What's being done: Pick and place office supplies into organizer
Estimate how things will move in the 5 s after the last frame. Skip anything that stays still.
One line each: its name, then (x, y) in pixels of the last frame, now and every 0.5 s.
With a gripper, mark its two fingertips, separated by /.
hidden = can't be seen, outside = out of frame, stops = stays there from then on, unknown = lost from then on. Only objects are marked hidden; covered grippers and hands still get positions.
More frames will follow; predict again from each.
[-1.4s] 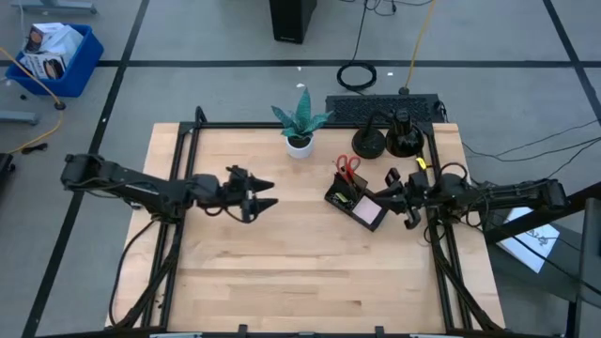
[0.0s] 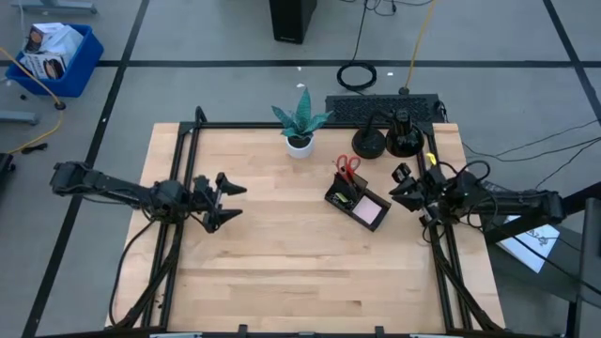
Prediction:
robot's left gripper: (248, 191)/(243, 212) (243, 182)/(237, 203) (232, 175)/(227, 196) (235, 189)/(227, 209) (237, 192)/(230, 212) (236, 181)/(233, 200) (238, 179)/(238, 197) stops
robot's right gripper: (388, 199)/(386, 196) (396, 193)/(394, 189) (411, 193)/(408, 190) (411, 203)/(408, 199) (399, 214)/(396, 211) (385, 201)/(383, 198) stops

